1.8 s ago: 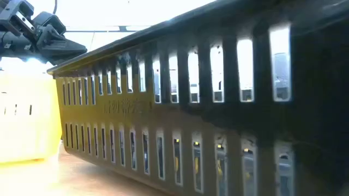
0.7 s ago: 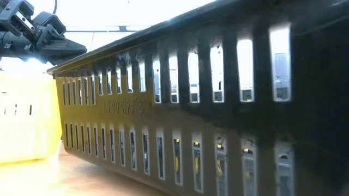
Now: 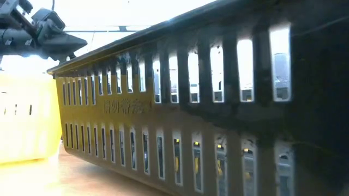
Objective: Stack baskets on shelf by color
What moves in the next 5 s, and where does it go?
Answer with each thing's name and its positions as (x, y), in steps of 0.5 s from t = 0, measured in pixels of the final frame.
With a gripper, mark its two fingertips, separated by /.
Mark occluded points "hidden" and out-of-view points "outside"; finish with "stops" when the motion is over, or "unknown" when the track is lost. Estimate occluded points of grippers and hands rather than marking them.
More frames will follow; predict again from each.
yellow slotted basket: (25, 117) (25, 117) (25, 117) (25, 117) (25, 117) (25, 117) (25, 117) (29, 117) (35, 117) (39, 117) (40, 115)
robot's left gripper: (87, 43)/(86, 41) (77, 0)/outside outside (45, 39)/(45, 38) outside outside outside outside outside outside (39, 64)/(39, 64)

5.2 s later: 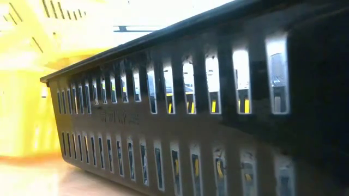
yellow slotted basket: (40, 113) (39, 116) (38, 117) (36, 117) (35, 117) (35, 117) (35, 117) (35, 117) (31, 117) (23, 118) (20, 119)
yellow slotted basket: (49, 30) (49, 32) (47, 52) (37, 97) (35, 107) (35, 107) (35, 107) (35, 107) (31, 108) (23, 109) (20, 110)
robot's left gripper: (55, 64)/(54, 64) (55, 62)/(54, 62) (48, 72)/(47, 72) (48, 72)/(33, 70) (61, 65)/(44, 61) (119, 6)/outside outside (127, 53)/(113, 44) (105, 87)/(91, 85) (43, 87)/(18, 82) (110, 19)/outside

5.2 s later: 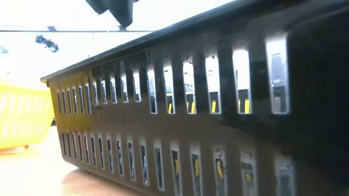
black slotted basket: (215, 108) (215, 108) (216, 108) (216, 108) (217, 108) (211, 107) (196, 105) (178, 63) (155, 12) (115, 34) (102, 57)
robot's left gripper: (123, 24)/(98, 12) (110, 44)/(72, 55) (124, 67)/(98, 77) (124, 75)/(99, 85) (114, 108)/(90, 113) (95, 121)/(79, 125) (51, 123)/(50, 123) (62, 71)/(61, 72) outside (103, 25)/(102, 25) (75, 53)/(75, 53)

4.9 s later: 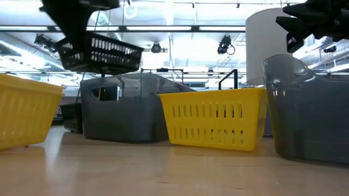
black slotted basket: (100, 53) (109, 73) (103, 92) (99, 105) (97, 114) stops
grey translucent bin: (139, 108) (139, 108) (139, 108) (139, 108) (139, 108) (139, 108) (139, 108) (138, 108) (135, 108) (115, 106) (115, 106)
robot's left gripper: (80, 51)/(80, 51) (77, 74)/(76, 75) (74, 92)/(73, 92) (80, 90)/(69, 92) (131, 62)/(129, 63) (146, 86)/(147, 85) (159, 102)/(167, 99) (157, 118)/(166, 116) (161, 121)/(162, 121) (163, 119)/(163, 119) (171, 86)/(171, 86)

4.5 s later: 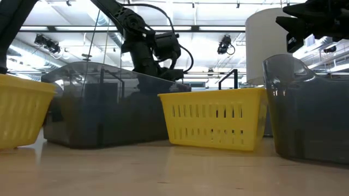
black slotted basket: hidden hidden hidden (95, 68) (94, 83) (89, 86) (94, 108) (97, 111) stops
robot's left gripper: (163, 119)/(163, 119) (171, 86)/(171, 86) (147, 62)/(147, 62) (123, 66)/(123, 66) (127, 80)/(127, 80) (120, 85)/(119, 84) (122, 84)/(112, 81) (96, 72)/(83, 67) (43, 75)/(35, 72) (53, 82)/(39, 79) (54, 103)/(21, 103)

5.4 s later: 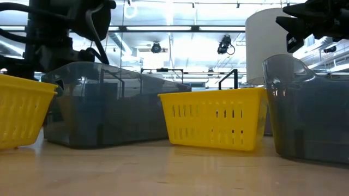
black slotted basket: (97, 114) (95, 107) (109, 70) (134, 76) (135, 88) (134, 96) (134, 103) stops
black slotted basket: (97, 118) (95, 111) (109, 73) (134, 79) (135, 91) (134, 99) (134, 107) stops
black slotted basket: (97, 111) (95, 103) (110, 65) (134, 73) (135, 85) (134, 93) (134, 100) stops
robot's left gripper: (46, 114)/(31, 115) (42, 105)/(38, 105) (87, 68)/(85, 68) (124, 76)/(123, 76) (130, 87)/(129, 88) (121, 94)/(121, 95) (121, 93)/(119, 95) (117, 91)/(114, 93) (119, 79)/(116, 78) (79, 62)/(66, 54) (14, 28)/outside

